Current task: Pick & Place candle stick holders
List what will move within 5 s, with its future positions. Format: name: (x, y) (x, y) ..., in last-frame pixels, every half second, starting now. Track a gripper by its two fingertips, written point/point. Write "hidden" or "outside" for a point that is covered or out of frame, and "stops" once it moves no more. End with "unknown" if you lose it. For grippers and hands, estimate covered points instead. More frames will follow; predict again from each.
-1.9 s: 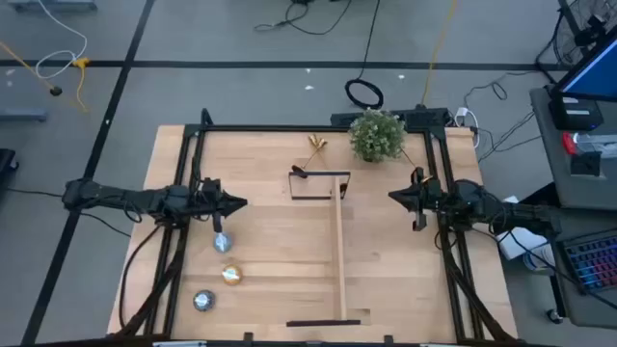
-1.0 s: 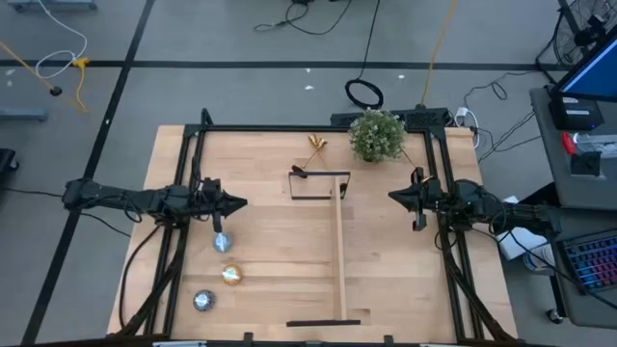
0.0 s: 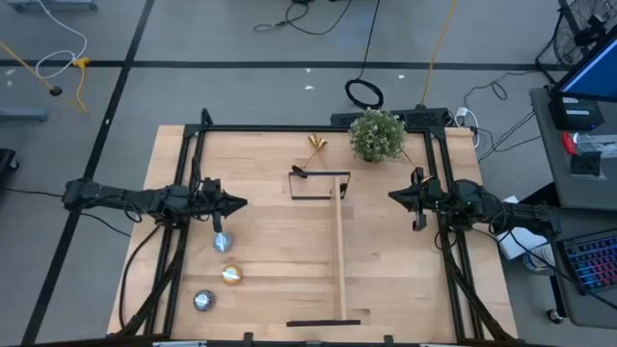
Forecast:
robot's left gripper: (248, 202)/(248, 203) (248, 202)/(248, 203) (248, 202)/(248, 203) (248, 202)/(248, 203) (224, 180)/(223, 181) (209, 172)/(207, 172) (210, 170)/(207, 171) (210, 170)/(208, 171) (214, 173)/(212, 173) (219, 175)/(217, 175) (219, 175)/(217, 175)
robot's right gripper: (387, 197)/(387, 197) (387, 197)/(387, 197) (387, 197)/(387, 197) (387, 197)/(387, 197) (387, 197)/(387, 197) (387, 197)/(387, 197) (387, 197)/(387, 196) (395, 179)/(395, 179) (427, 145)/(426, 145) (446, 142)/(446, 142) (394, 146)/(394, 146)

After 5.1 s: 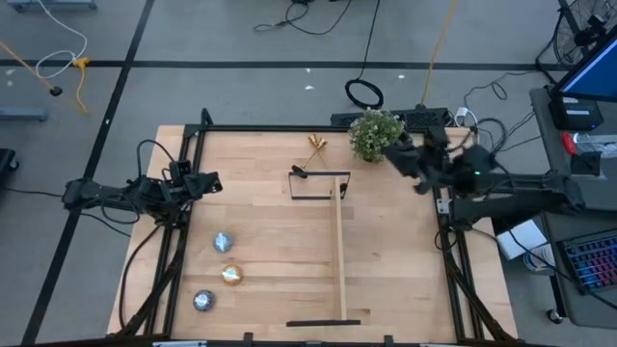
robot's left gripper: (219, 175)/(217, 175) (213, 167)/(211, 167) (244, 186)/(242, 188) (286, 212)/(285, 214) (325, 223)/(324, 225) (336, 200)/(338, 202) (335, 231)/(337, 232) (343, 225)/(343, 225) (324, 219)/(324, 219) (315, 225)/(315, 225) (327, 228)/(327, 228)
robot's right gripper: (380, 150)/(380, 149) (372, 162)/(369, 152) (368, 173)/(366, 164) (368, 196)/(368, 189) (381, 222)/(380, 214) (385, 217)/(388, 209) (385, 209)/(390, 203) (382, 211)/(388, 205) (369, 217)/(375, 210) (356, 236)/(358, 233) (363, 233)/(363, 233)

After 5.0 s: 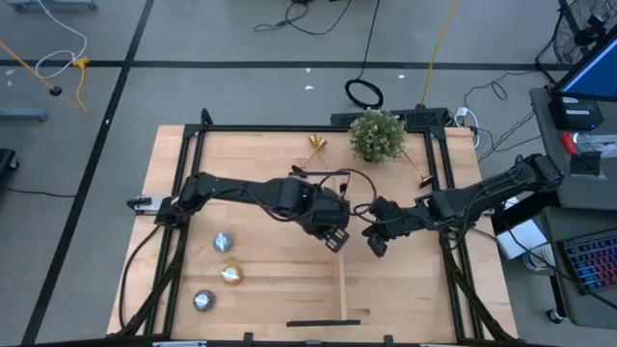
robot's left gripper: (327, 228)/(327, 228) (338, 230)/(338, 230) (335, 236)/(336, 237) (350, 249)/(352, 253) (326, 267)/(327, 271) (269, 219)/(271, 225) (262, 234)/(263, 241) stops
robot's right gripper: (363, 233)/(363, 233) (364, 234)/(364, 234) (365, 233)/(365, 233) (360, 243)/(360, 242) (356, 251)/(354, 246) (336, 222)/(337, 212) (336, 224)/(344, 221) (339, 230)/(348, 228) stops

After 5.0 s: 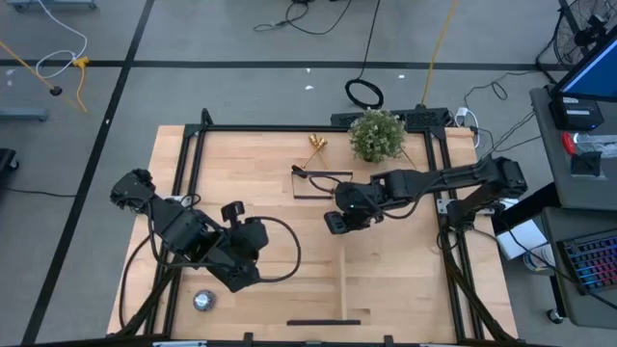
wooden shelf with black metal legs: (335, 247) (336, 249) (329, 254) (322, 247) (310, 224) (298, 194) (308, 182) (313, 188) (318, 200) (349, 227) (346, 213)
robot's left gripper: (263, 237)/(264, 244) (261, 236)/(263, 243) (261, 235)/(263, 242) (258, 229)/(260, 236) (222, 204)/(224, 209) (216, 217)/(217, 222) (216, 213)/(218, 217) (233, 221)/(235, 223) (247, 240)/(247, 240) (230, 218)/(230, 218) (219, 208)/(219, 207)
robot's right gripper: (335, 232)/(345, 230) (335, 232)/(342, 231) (335, 233)/(337, 233) (321, 226)/(323, 226) (328, 206)/(329, 206) (322, 182)/(323, 181) (339, 166)/(338, 164) (356, 171)/(355, 168) (363, 181)/(362, 177) (387, 202)/(385, 198) (370, 211)/(369, 208)

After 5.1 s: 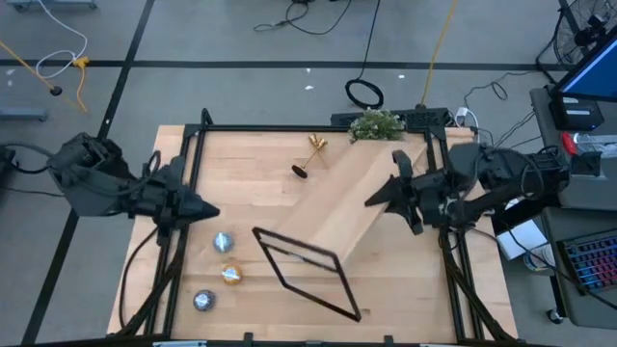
wooden shelf with black metal legs: (344, 208) (351, 230) (352, 234) (353, 234) (354, 229) (355, 228) (356, 228) (358, 227) (361, 225) (367, 224) (347, 225)
robot's left gripper: (221, 214)/(222, 214) (262, 247)/(262, 245) (280, 223)/(280, 222) (283, 214)/(283, 213) (296, 212)/(295, 194) (310, 213)/(311, 194) (330, 219)/(331, 203) (331, 223)/(331, 218) (338, 223)/(337, 221) (344, 234)/(343, 232) (323, 235)/(322, 235)
robot's right gripper: (369, 212)/(369, 209) (370, 241)/(369, 240) (373, 251)/(373, 249) (375, 250)/(374, 248) (374, 246)/(374, 244) (374, 244)/(373, 242) (373, 244)/(373, 242) (373, 241)/(373, 239) (373, 241)/(373, 234) (374, 234)/(375, 218) (374, 224)/(377, 206)

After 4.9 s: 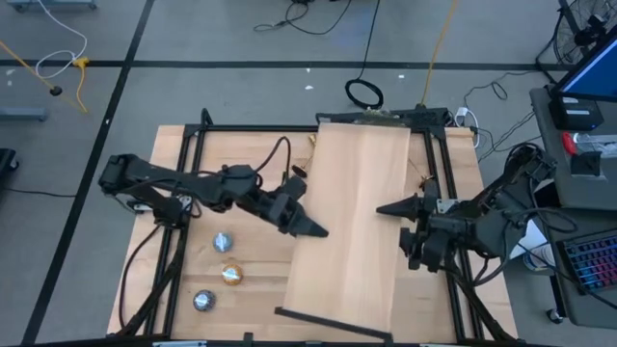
wooden shelf with black metal legs: (350, 226) (335, 225) (319, 219) (312, 219) (311, 225) (317, 231) (344, 237) (349, 228) (348, 236) stops
tall gold candlestick holder: (327, 166) hidden hidden hidden hidden (327, 166) (327, 166) (327, 166) (327, 166) (324, 167) (309, 170)
robot's left gripper: (326, 236)/(326, 235) (311, 235)/(310, 234) (292, 228)/(292, 227) (295, 233)/(295, 232) (290, 238)/(290, 237) (297, 243)/(297, 242) (327, 255)/(327, 254) (335, 242)/(335, 241) (334, 247)/(334, 247) stops
robot's right gripper: (374, 225)/(377, 207) (378, 208)/(384, 188) (403, 191)/(411, 170) (406, 195)/(408, 180) (398, 185)/(404, 174) (394, 183)/(400, 173) (396, 181)/(402, 170) (396, 181)/(402, 170) (395, 182)/(401, 171) (393, 184)/(399, 173) (391, 188)/(397, 176)

